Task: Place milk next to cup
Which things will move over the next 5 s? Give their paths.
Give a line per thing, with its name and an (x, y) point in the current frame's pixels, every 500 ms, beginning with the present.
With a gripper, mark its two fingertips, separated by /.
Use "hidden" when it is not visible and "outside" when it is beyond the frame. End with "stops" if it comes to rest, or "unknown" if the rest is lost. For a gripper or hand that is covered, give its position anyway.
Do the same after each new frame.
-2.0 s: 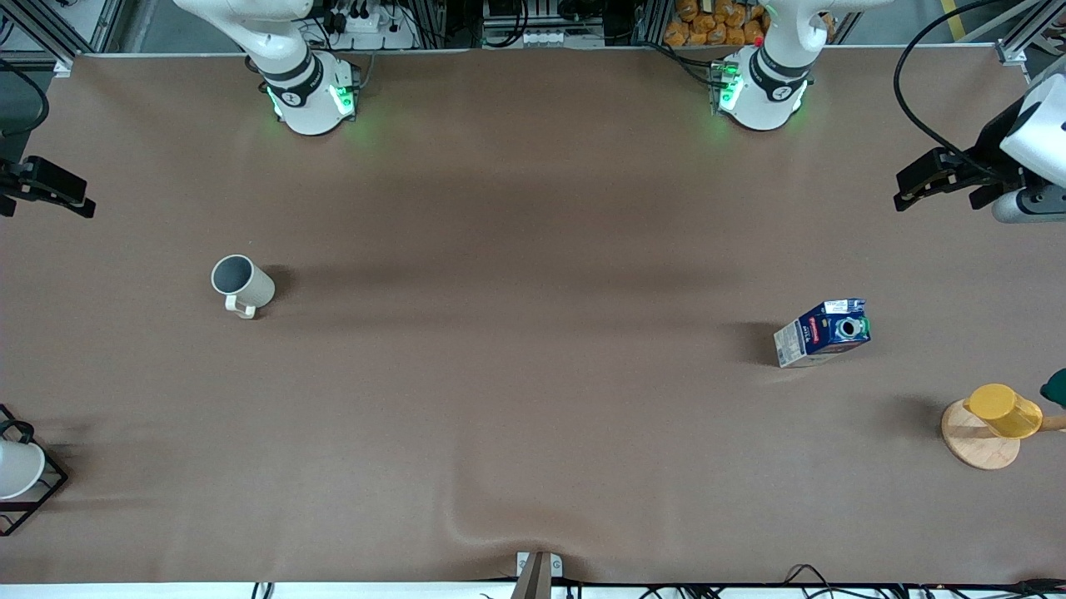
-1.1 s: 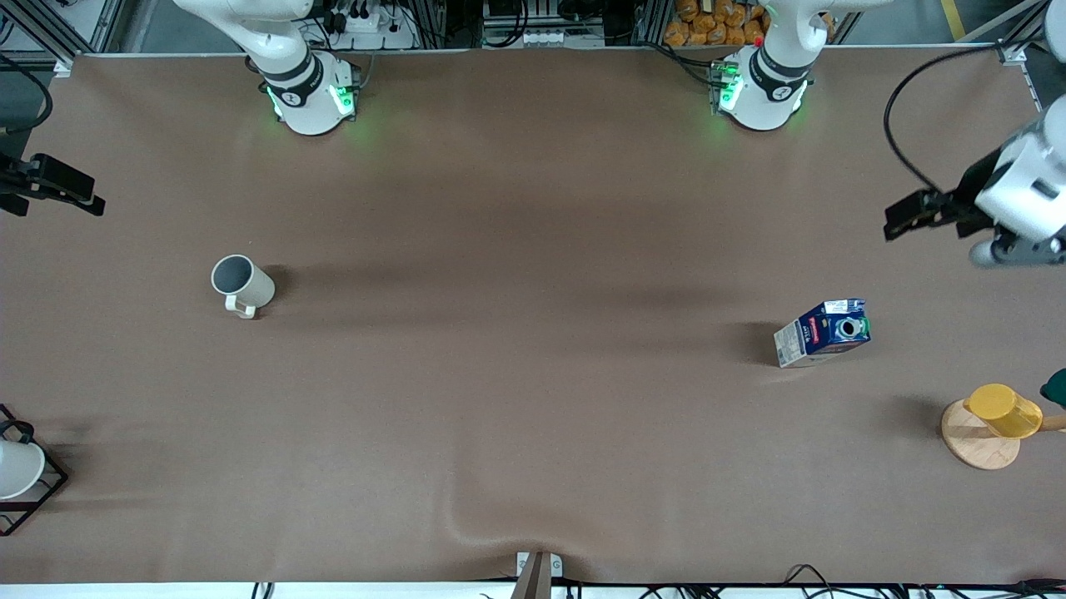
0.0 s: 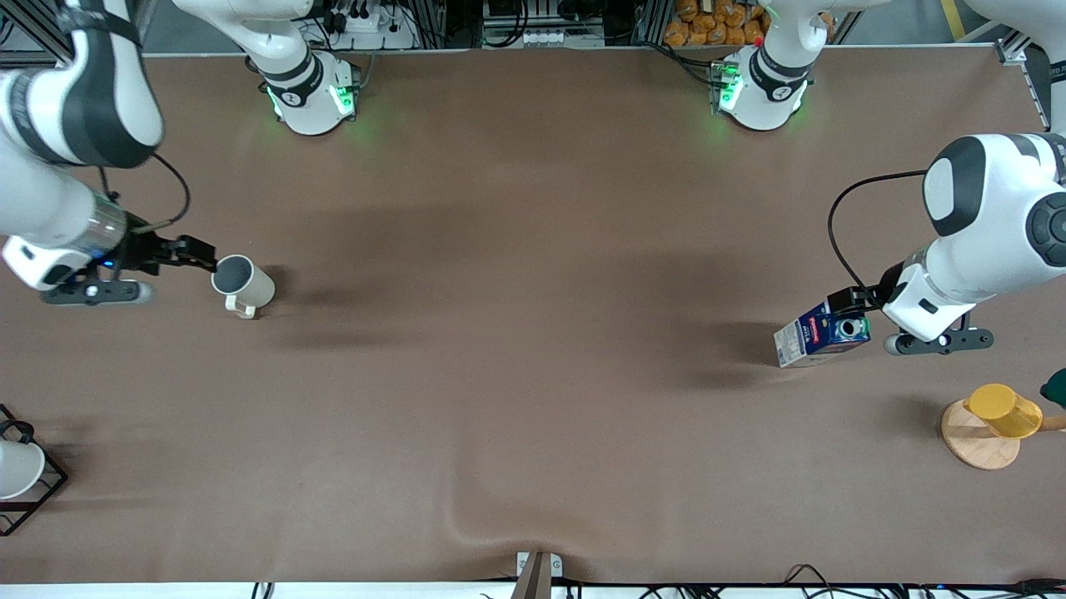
white mug with grey inside: (243, 285) (243, 286) (243, 287) (262, 286) (364, 277) (465, 269) (513, 263) (516, 259) stops
blue and white milk carton: (823, 333) (823, 333) (823, 333) (823, 333) (823, 333) (823, 333) (804, 328) (770, 318) (736, 309) (658, 258) (599, 197)
robot's left gripper: (834, 311)/(887, 307) (831, 309)/(883, 305) (826, 313)/(876, 309) (826, 315)/(877, 310) (825, 315)/(876, 311) (822, 315)/(871, 311) (827, 316)/(859, 313) (820, 312)/(850, 311) (763, 292)/(794, 289) (643, 223)/(674, 219) (573, 163)/(602, 160)
robot's right gripper: (160, 269)/(213, 267) (220, 268)/(265, 267) (239, 273)/(261, 274) (262, 288)/(264, 288) (386, 292)/(389, 292) (518, 270)/(520, 269) (534, 249)/(539, 249) (504, 246)/(542, 247) (315, 252)/(370, 260) (126, 218)/(189, 230) (51, 195)/(123, 204)

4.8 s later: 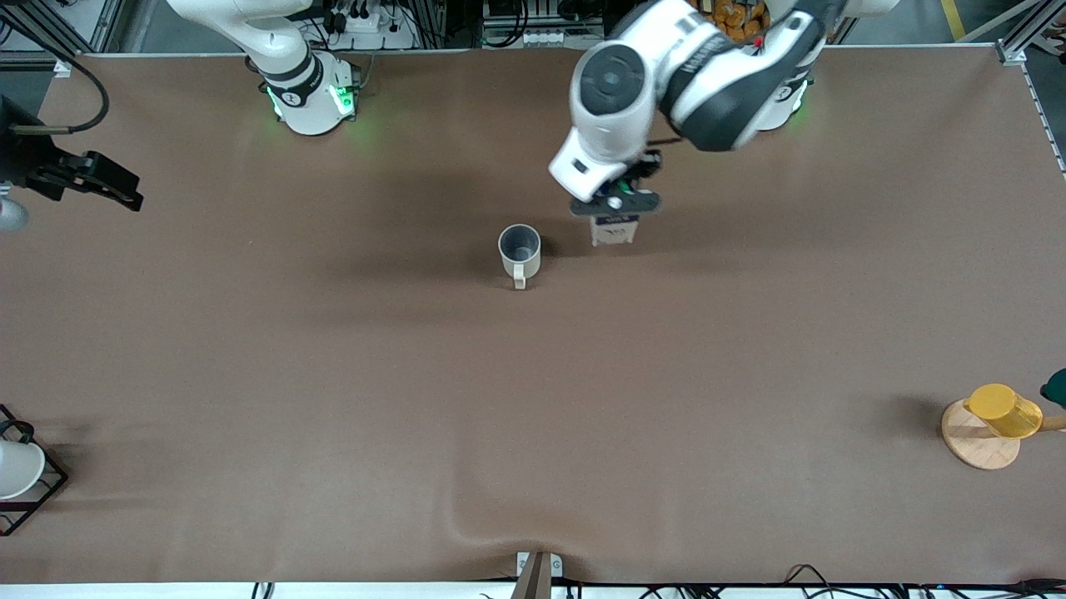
blue and white milk carton: (615, 210) (568, 173) (540, 178) (518, 183) stops
robot's left gripper: (595, 179)/(625, 177) (544, 147)/(571, 144) (507, 146)/(533, 143) (497, 161)/(523, 159) (487, 166)/(530, 164) (502, 163)/(552, 157) (634, 223)/(692, 203) (780, 281)/(838, 260) (870, 263)/(937, 250) (899, 230)/(971, 220) (905, 216)/(978, 212)
robot's right gripper: (63, 194)/(135, 204) (56, 211)/(127, 216) (45, 219)/(117, 222) (22, 215)/(94, 216) (30, 217)/(101, 220) stops

